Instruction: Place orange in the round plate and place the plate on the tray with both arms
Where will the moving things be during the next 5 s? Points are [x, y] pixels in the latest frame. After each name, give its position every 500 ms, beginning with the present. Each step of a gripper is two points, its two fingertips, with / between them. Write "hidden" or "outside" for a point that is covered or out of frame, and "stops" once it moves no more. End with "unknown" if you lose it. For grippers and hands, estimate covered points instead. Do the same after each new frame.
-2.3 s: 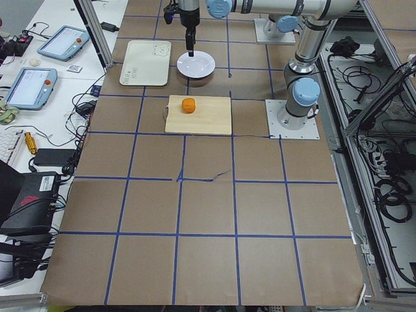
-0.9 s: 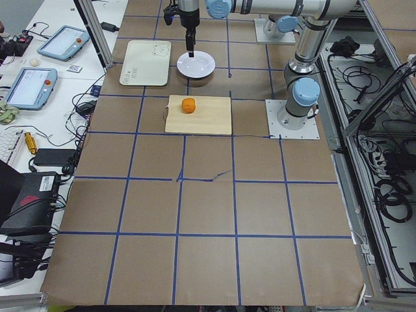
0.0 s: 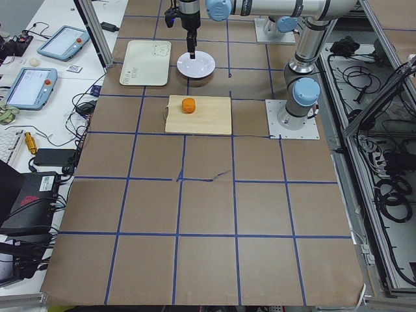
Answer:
orange: [188, 105] [188, 105] [188, 105] [189, 106] [189, 107] [189, 106] [184, 91] [180, 77] [179, 66] [187, 63] [194, 61]
robot's left gripper: [193, 59]/[195, 47] [193, 60]/[195, 48] [193, 71]/[194, 58] [191, 98]/[191, 85] [189, 109]/[190, 96] [188, 114]/[189, 101] [185, 112]/[186, 102] [175, 90]/[173, 80] [183, 69]/[179, 60] [193, 65]/[190, 56] [193, 62]/[190, 49]

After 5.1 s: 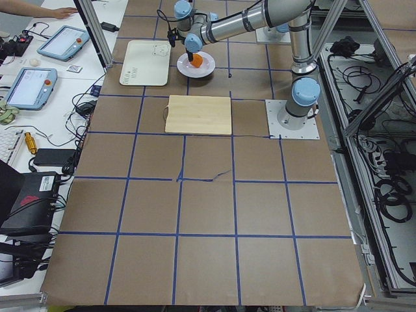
orange: [196, 60] [194, 61] [192, 62] [191, 62] [191, 62] [191, 63] [189, 64] [186, 65] [185, 65] [185, 66] [182, 62]
white round plate: [196, 64] [196, 64] [196, 64] [196, 64] [196, 64] [195, 64] [194, 64] [193, 64] [191, 62] [188, 59] [184, 54]
robot's left gripper: [192, 61]/[189, 48] [183, 63]/[181, 50] [176, 67]/[176, 52] [183, 67]/[182, 53] [198, 69]/[197, 57] [199, 64]/[199, 51] [199, 59]/[199, 45] stops
robot's right gripper: [191, 2]/outside [192, 13]/[193, 6] [189, 37]/[192, 32] [194, 51]/[196, 46] [198, 59]/[200, 54] [198, 61]/[201, 56] [198, 61]/[200, 58] [195, 59]/[196, 58] [194, 58]/[194, 58] [190, 52]/[190, 52] [186, 45]/[186, 45]

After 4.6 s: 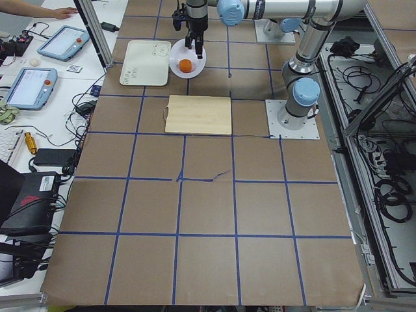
orange: [185, 66] [182, 61] [181, 61] [180, 60] [181, 60] [182, 61] [183, 61] [184, 62] [178, 58] [172, 53] [166, 47]
white round plate: [188, 58] [184, 54] [183, 53] [182, 52] [184, 53] [185, 53] [186, 55] [186, 56] [181, 52] [175, 47] [169, 42]
robot's right gripper: [189, 50]/[189, 50] [186, 44]/[186, 44] [185, 43]/[185, 43] [184, 42]/[184, 42] [185, 42]/[185, 42] [190, 45]/[190, 45] [190, 45]/[191, 45] [191, 46]/[192, 46] [191, 45]/[192, 45] [191, 41]/[191, 41] [176, 32]/[176, 32]

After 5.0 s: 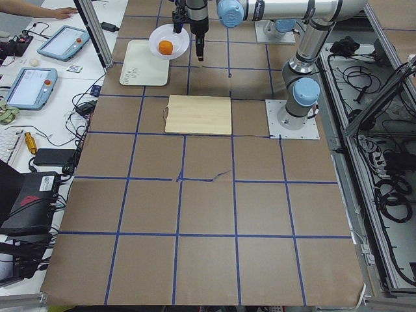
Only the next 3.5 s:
orange: [166, 47] [159, 51] [152, 56] [149, 56] [152, 51] stops
white round plate: [169, 42] [162, 46] [156, 50] [152, 53] stops
robot's right gripper: [176, 32]/[176, 32] [154, 34]/[155, 34] [157, 41]/[158, 41] [157, 41]/[160, 41] [157, 24]/[163, 22] [176, 0]/outside outside outside

